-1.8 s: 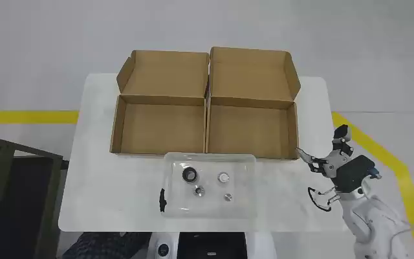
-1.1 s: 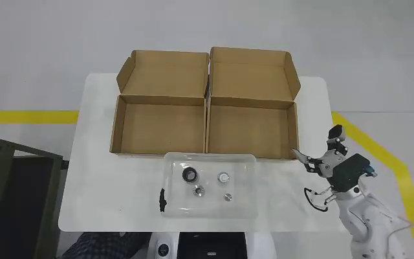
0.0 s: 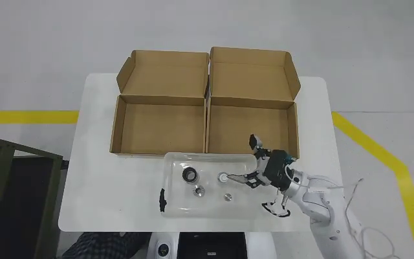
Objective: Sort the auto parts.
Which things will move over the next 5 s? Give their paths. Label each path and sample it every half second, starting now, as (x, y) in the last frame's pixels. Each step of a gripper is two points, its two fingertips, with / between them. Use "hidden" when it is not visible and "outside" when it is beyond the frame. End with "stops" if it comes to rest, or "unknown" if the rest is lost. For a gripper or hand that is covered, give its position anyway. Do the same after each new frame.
white plastic bottle: (223, 177) (223, 177) (223, 177) (223, 177) (223, 177) (222, 175) (220, 163) (246, 135) (271, 107) (263, 106) (239, 118)
robot's right gripper: (228, 177)/(248, 137) (215, 204)/(227, 156) (218, 208)/(227, 162) (217, 200)/(225, 165) (217, 188)/(222, 169) (216, 181)/(219, 168) (214, 167)/(219, 154) (236, 125)/(244, 116) (266, 100)/(275, 93) (273, 98)/(280, 92) (229, 119)/(236, 110)

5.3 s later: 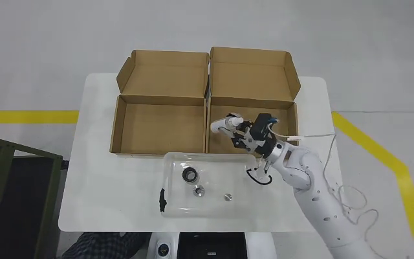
robot's right gripper: (220, 126)/(226, 117) (218, 125)/(223, 116) (221, 125)/(226, 116) (218, 127)/(229, 108) (215, 134)/(232, 96) (212, 175)/(222, 127) (220, 205)/(225, 155) (226, 211)/(228, 165) (228, 204)/(227, 168) (227, 208)/(225, 175) (227, 207)/(223, 182)

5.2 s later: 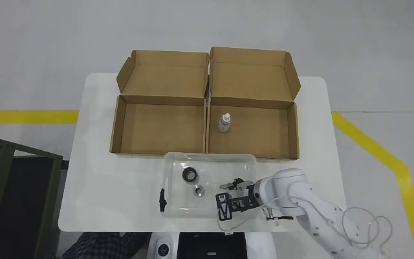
small silver-capped bottle: hidden hidden (221, 180) (229, 147) (238, 120) (245, 116) (245, 124) (245, 132) (246, 132) (243, 130) (241, 129)
robot's right gripper: (227, 206)/(223, 184) (226, 199)/(225, 193) (219, 185)/(218, 179) (219, 145)/(221, 139) (238, 123)/(243, 117) (247, 116)/(252, 110) (239, 125)/(243, 119) (242, 135)/(244, 130) (242, 133)/(243, 128) (239, 130)/(241, 125) (234, 135)/(247, 108)

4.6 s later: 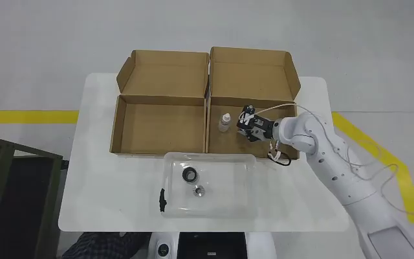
robot's right gripper: (238, 130)/(240, 125) (235, 135)/(249, 103) (232, 138)/(250, 99) (212, 164)/(228, 118) (195, 185)/(207, 137) (190, 202)/(196, 153) (191, 206)/(193, 157) (191, 201)/(195, 154) (191, 202)/(195, 155) (191, 203)/(191, 157) (187, 200)/(187, 156)

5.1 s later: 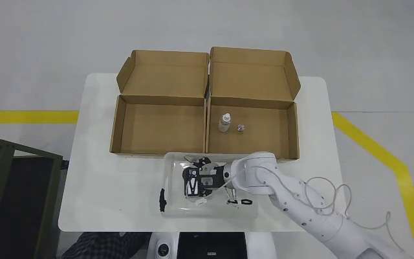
black cylindrical part: (190, 175) (190, 175) (190, 175) (187, 174) (184, 172) (186, 153) (197, 136) (198, 133) (190, 130) (186, 121) (188, 113)
robot's right gripper: (188, 199)/(188, 156) (189, 190)/(190, 157) (187, 187)/(189, 158) (185, 183)/(186, 166) (180, 181)/(181, 162) (181, 163)/(185, 143) (191, 143)/(199, 124) (195, 140)/(204, 121) (181, 139)/(187, 121) (179, 123)/(186, 107) (183, 116)/(191, 102)

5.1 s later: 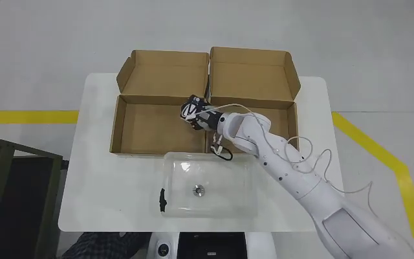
black cylindrical part: (188, 112) (185, 115) (182, 118) (184, 118) hidden (184, 117) stops
robot's right gripper: (182, 116)/(190, 102) (177, 119)/(184, 105) (176, 122)/(183, 106) (165, 128)/(179, 95) (162, 152)/(174, 106) (178, 186)/(184, 136) (193, 206)/(195, 156) (195, 214)/(192, 166) (195, 214)/(193, 166) (195, 214)/(193, 166) (192, 209)/(189, 163)

